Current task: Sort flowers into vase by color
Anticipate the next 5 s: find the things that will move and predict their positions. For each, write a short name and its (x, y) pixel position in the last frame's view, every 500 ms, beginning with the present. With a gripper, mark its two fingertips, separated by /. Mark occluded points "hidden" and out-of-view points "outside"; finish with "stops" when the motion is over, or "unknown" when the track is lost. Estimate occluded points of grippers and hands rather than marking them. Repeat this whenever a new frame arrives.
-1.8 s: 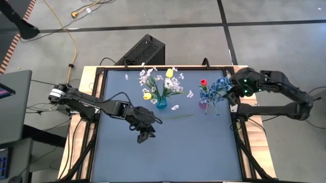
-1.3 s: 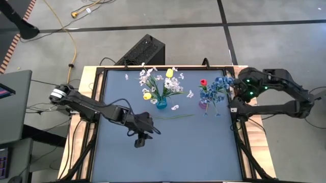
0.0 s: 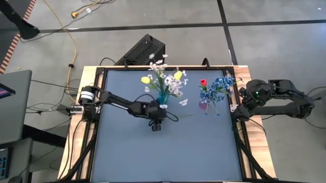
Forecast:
red tulip with long green stem: (164, 117) hidden (140, 130) (139, 126) (152, 101) (161, 93) (166, 91) (166, 91) (167, 92) (170, 90) (187, 73)
robot's left gripper: (162, 116)/(162, 120) (158, 121)/(158, 122) (154, 135)/(154, 135) (152, 132)/(152, 132) (159, 93)/(159, 93) (166, 82)/(166, 82) (170, 83)/(170, 83) (170, 83)/(170, 83) (170, 85)/(170, 85) (171, 86)/(171, 85) (161, 73)/(159, 74)
robot's right gripper: (232, 115)/(234, 112) (231, 115)/(234, 112) (230, 116)/(232, 113) (230, 107)/(223, 100) (223, 93)/(221, 81) (190, 74)/(193, 64) (176, 74)/(177, 66) (171, 79)/(172, 74) (171, 79)/(171, 76) (171, 80)/(171, 79) (185, 71)/(185, 71)

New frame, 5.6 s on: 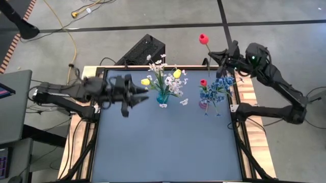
red tulip with long green stem: (208, 54) (209, 58) (211, 61) (208, 63) (205, 65) (204, 66) (204, 67) (205, 69) (205, 71) (206, 71) (210, 70)
pink vase with blue and red flowers: (213, 94) (213, 94) (213, 94) (214, 94) (215, 95) (214, 95) (211, 94) (213, 96) (220, 102) (217, 95) (216, 93)
robot's left gripper: (149, 90)/(149, 95) (152, 112)/(152, 117) (148, 121)/(149, 125) (146, 118)/(147, 122) (146, 117)/(147, 121) stops
robot's right gripper: (208, 53)/(208, 53) (216, 58)/(216, 58) (211, 64)/(211, 64) (208, 64)/(208, 64) (205, 67)/(206, 67) (204, 68)/(205, 68) (205, 70)/(205, 69) (206, 72)/(206, 71) (206, 74)/(206, 73) (207, 73)/(207, 73) (213, 74)/(213, 73)

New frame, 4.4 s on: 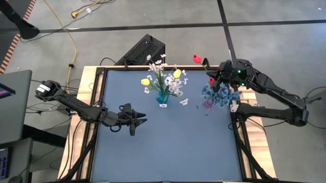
red tulip with long green stem: (205, 71) (209, 70) (212, 70) (216, 67) (220, 62) (232, 59) (257, 75) (242, 88) (239, 87) (240, 80) (240, 77)
robot's left gripper: (146, 116)/(147, 119) (146, 115)/(147, 119) (146, 114)/(147, 118) (146, 114)/(148, 118) (150, 120)/(151, 123) (165, 132)/(165, 136) (166, 128)/(167, 131) (165, 127)/(166, 130) (164, 127)/(166, 130) stops
robot's right gripper: (206, 73)/(206, 73) (213, 74)/(213, 73) (213, 69)/(214, 69) (214, 72)/(215, 72) (214, 72)/(214, 72) (227, 57)/(228, 57) (248, 84)/(248, 84) (243, 98)/(243, 98) (239, 87)/(239, 87) (240, 82)/(240, 82) (236, 78)/(236, 77)

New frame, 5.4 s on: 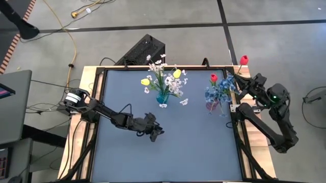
red tulip with long green stem: (236, 76) (232, 76) (233, 76) (232, 77) (230, 78) (228, 79) (226, 80) (225, 80) (224, 82) (227, 86) (227, 88)
robot's right gripper: (233, 75)/(234, 75) (231, 75)/(231, 75) (231, 74)/(231, 74) (230, 77)/(230, 77) (229, 77)/(230, 77) (227, 79)/(227, 78) (226, 80)/(226, 80) (222, 82)/(223, 82) (222, 83)/(223, 82) (223, 84)/(225, 81) (222, 85)/(224, 83)

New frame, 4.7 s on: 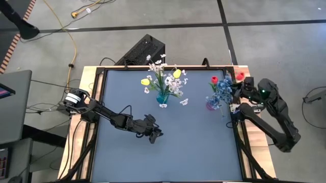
robot's left gripper: (162, 131)/(163, 134) (162, 131)/(163, 134) (162, 131)/(163, 133) (162, 130)/(163, 133) (162, 130)/(163, 133) (162, 130)/(163, 133) (161, 130)/(163, 133) (161, 130)/(163, 132) (164, 129)/(165, 132) (165, 123)/(166, 126) (163, 119)/(165, 123)
robot's right gripper: (224, 85)/(226, 83) (222, 84)/(224, 82) (224, 81)/(226, 79) (223, 80)/(223, 80) (220, 82)/(220, 82) (219, 82)/(221, 81) (223, 83)/(227, 80) (228, 83)/(232, 79) (233, 85)/(235, 81) (229, 89)/(227, 85) (233, 79)/(233, 79)

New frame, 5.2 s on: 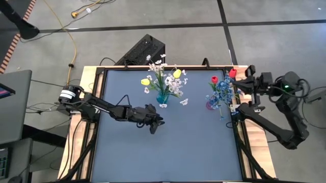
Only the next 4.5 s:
robot's right gripper: (232, 82)/(232, 82) (229, 87)/(229, 87) (242, 74)/(242, 73) (249, 59)/(249, 59) (248, 67)/(248, 67) (256, 70)/(256, 70) (247, 87)/(247, 87) (245, 87)/(245, 87) (243, 87)/(243, 87) (237, 85)/(237, 85)

